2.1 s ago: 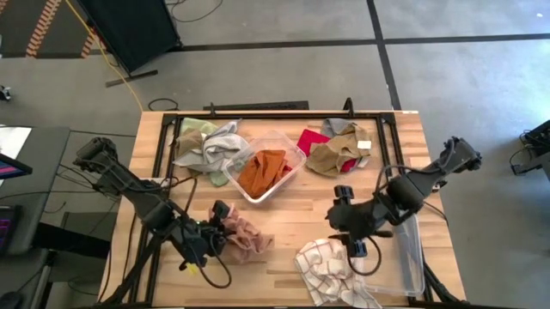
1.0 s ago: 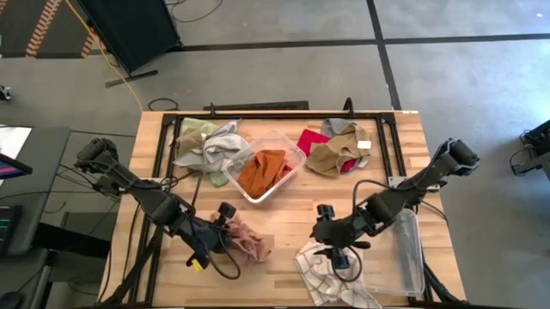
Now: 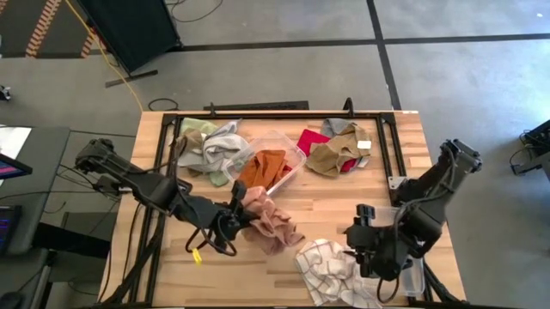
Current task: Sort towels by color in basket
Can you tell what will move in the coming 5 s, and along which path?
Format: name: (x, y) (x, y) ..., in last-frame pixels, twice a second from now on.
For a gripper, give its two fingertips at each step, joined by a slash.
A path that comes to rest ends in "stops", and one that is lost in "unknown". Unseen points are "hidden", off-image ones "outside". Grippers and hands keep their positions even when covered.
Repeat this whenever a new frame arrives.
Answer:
pink towel: (270, 221) (273, 194) (273, 168) (273, 157) (270, 166) (265, 173) (264, 174) (262, 176) stops
white checkered towel: (333, 275) (333, 275) (333, 275) (333, 275) (333, 275) (333, 275) (333, 275) (333, 275) (333, 275) (331, 273) (325, 263)
robot's left gripper: (261, 220)/(261, 221) (264, 193)/(263, 194) (269, 155)/(269, 156) (265, 140)/(265, 141) (266, 153)/(266, 154) (267, 168)/(267, 170) (264, 171)/(263, 173) (262, 163)/(261, 175) (256, 165)/(253, 180) (253, 183)/(249, 198) (244, 206)/(237, 221)
robot's right gripper: (345, 253)/(344, 234) (347, 250)/(347, 231) (346, 249)/(347, 231) (346, 250)/(346, 231) (345, 249)/(345, 231) (343, 249)/(344, 230) (339, 250)/(340, 231) (326, 265)/(324, 247) (328, 282)/(325, 265) (327, 276)/(325, 260) (313, 258)/(313, 256)

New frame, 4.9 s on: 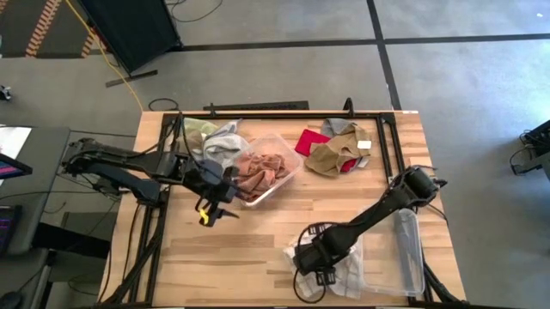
white checkered towel: (327, 267) (315, 248) (319, 242) (298, 242) (284, 249) (282, 251) (283, 251) (284, 252) (285, 253) (287, 251) (309, 221)
robot's left gripper: (246, 202)/(239, 217) (239, 217)/(232, 231) (236, 223)/(229, 235) (235, 221)/(228, 233) (232, 226)/(225, 238) stops
robot's right gripper: (316, 260)/(316, 259) (316, 242)/(316, 240) (328, 234)/(328, 232) (313, 237)/(313, 229) (308, 246)/(308, 244) (298, 261)/(296, 239) (294, 260)/(292, 238) (293, 254)/(292, 233) (290, 253)/(290, 242) (292, 244)/(292, 240) (314, 219)/(314, 215)

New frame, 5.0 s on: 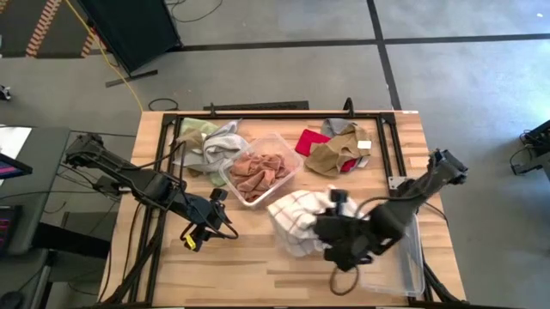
white checkered towel: (309, 221) (342, 218) (365, 246) (386, 256) (382, 249) (376, 246) (378, 245) (379, 247) stops
robot's right gripper: (314, 219)/(314, 215) (346, 217)/(347, 212) (372, 241)/(372, 236) (383, 242)/(384, 238) (377, 241)/(378, 237) (374, 244)/(376, 240) (382, 240)/(389, 227) (362, 246)/(368, 233) (351, 247)/(356, 233) (356, 236)/(358, 230) (357, 237)/(357, 236)

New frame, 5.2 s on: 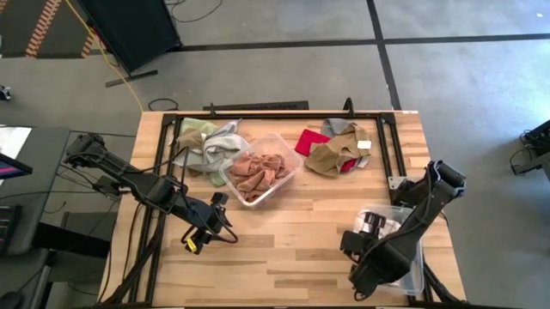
robot's left gripper: (231, 228)/(225, 240) (231, 228)/(225, 240) (231, 228)/(225, 241) (231, 229)/(225, 241) (231, 228)/(225, 240) (229, 227)/(223, 239) (226, 221)/(220, 233) (222, 217)/(217, 228) (221, 215)/(216, 227) (214, 194)/(212, 206) (208, 173)/(210, 185)
robot's right gripper: (360, 240)/(360, 240) (378, 252)/(378, 252) (383, 250)/(383, 250) (381, 251)/(382, 249) (382, 251)/(386, 244) (374, 246)/(379, 235) (354, 246)/(357, 233) (330, 242)/(330, 227) (313, 229)/(314, 214) (298, 217)/(299, 202) (291, 205)/(293, 191)

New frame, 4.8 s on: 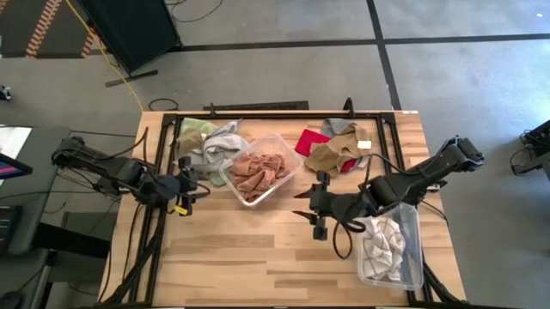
light gray towel: (217, 149) (217, 149) (217, 149) (217, 149) (218, 148) (218, 148) (218, 147) (218, 149) (220, 155) (230, 166) (243, 179)
robot's left gripper: (210, 180)/(210, 192) (207, 168)/(211, 178) (211, 156)/(217, 165) (211, 148)/(216, 156) (208, 141)/(215, 152) (212, 149)/(213, 150) (215, 147)/(215, 147) (217, 142)/(217, 142) (222, 145)/(222, 145) (235, 167)/(235, 167) (256, 192)/(256, 192)
robot's right gripper: (293, 210)/(294, 195) (289, 202)/(291, 187) (288, 196)/(290, 182) (287, 194)/(290, 180) (287, 194)/(290, 180) (287, 195)/(290, 181) (288, 198)/(290, 183) (288, 198)/(290, 184) (300, 214)/(301, 200) (314, 230)/(315, 215) (291, 216)/(293, 198)

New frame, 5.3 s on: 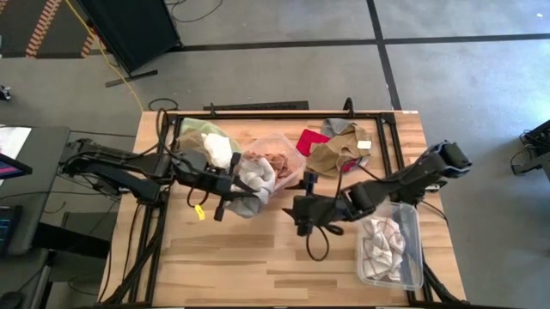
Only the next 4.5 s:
light gray towel: (251, 186) (246, 191) (242, 196) (253, 200) (290, 212) (328, 227) (349, 232) (370, 236) (374, 245) (376, 249)
robot's left gripper: (259, 195)/(259, 195) (257, 203)/(257, 203) (256, 205)/(256, 205) (256, 204)/(255, 206) (255, 204)/(251, 217) (252, 207)/(247, 220) stops
robot's right gripper: (282, 207)/(285, 187) (260, 200)/(261, 179) (248, 203)/(248, 187) (250, 203)/(250, 202) (291, 207)/(291, 206) (343, 214)/(343, 213) (377, 223)/(377, 222) (395, 234)/(395, 233) (386, 252)/(386, 251) (378, 255)/(379, 253)

